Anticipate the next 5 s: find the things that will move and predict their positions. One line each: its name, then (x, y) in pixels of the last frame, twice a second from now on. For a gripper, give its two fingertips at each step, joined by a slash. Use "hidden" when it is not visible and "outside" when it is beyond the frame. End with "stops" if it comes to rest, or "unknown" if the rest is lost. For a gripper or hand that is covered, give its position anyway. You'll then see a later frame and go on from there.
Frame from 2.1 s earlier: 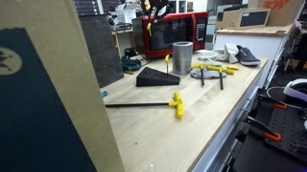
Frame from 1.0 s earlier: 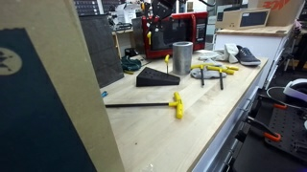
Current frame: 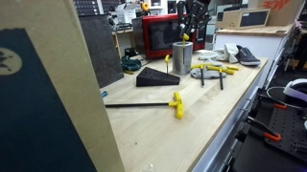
small yellow T-handle hex key: (185, 46) (187, 54) (185, 58) (180, 61) (174, 65) (169, 63) (167, 61) (166, 63) (164, 64) stops
small yellow T-handle hex key: (167, 64) (167, 64) (167, 64) (167, 64) (165, 64) (164, 64) (164, 64) (163, 64) (162, 64) stops
gripper: (185, 38)/(182, 37) (189, 46)/(186, 45) (185, 53)/(183, 52) (181, 54)/(179, 53) (174, 58)/(171, 57) (169, 56)/(166, 55) (168, 53)/(165, 52) (167, 57)/(165, 56) (164, 57)/(161, 56) stops

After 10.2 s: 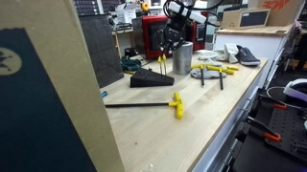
small yellow T-handle hex key: (165, 64) (164, 64) (163, 64) (163, 63) (164, 62) (165, 62) (166, 62) (168, 61) (167, 62) (166, 57) (164, 51)
gripper: (165, 58)/(162, 57) (164, 58)/(161, 57) (164, 58)/(161, 57) (163, 57)/(161, 56) (165, 57)/(162, 55) (169, 55)/(166, 54) (171, 55)/(168, 53) (170, 55)/(168, 54) (169, 56)/(166, 54) (167, 52)/(165, 50) (165, 44)/(162, 43)

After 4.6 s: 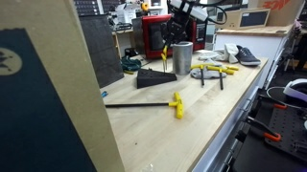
small yellow T-handle hex key: (166, 56) (164, 50) (168, 48) (166, 51) (166, 55) (168, 55) (170, 57) (169, 59) (169, 61) stops
gripper: (167, 50)/(164, 49) (165, 43)/(162, 42) (169, 40)/(166, 39) (166, 45)/(163, 44) (166, 50)/(163, 49) (168, 48)/(165, 47) (170, 50)/(167, 49) (170, 52)/(167, 51) (170, 54)/(167, 53) stops

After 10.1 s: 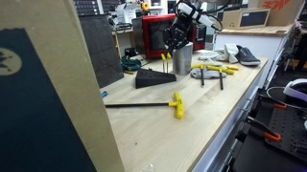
gripper: (169, 56)/(166, 55) (169, 56)/(166, 55) (169, 56)/(166, 55) (169, 56)/(167, 55) (169, 56)/(167, 55) (170, 58)/(167, 57) (171, 60)/(165, 57) (174, 58)/(159, 51) (175, 48)/(156, 41) (189, 36)/(169, 36) (194, 20)/(179, 24)

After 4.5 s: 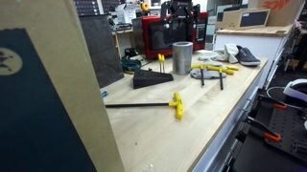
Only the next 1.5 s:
gripper: (189, 35)/(170, 35) (194, 19)/(180, 24) (197, 12)/(188, 18) (202, 3)/(195, 8)

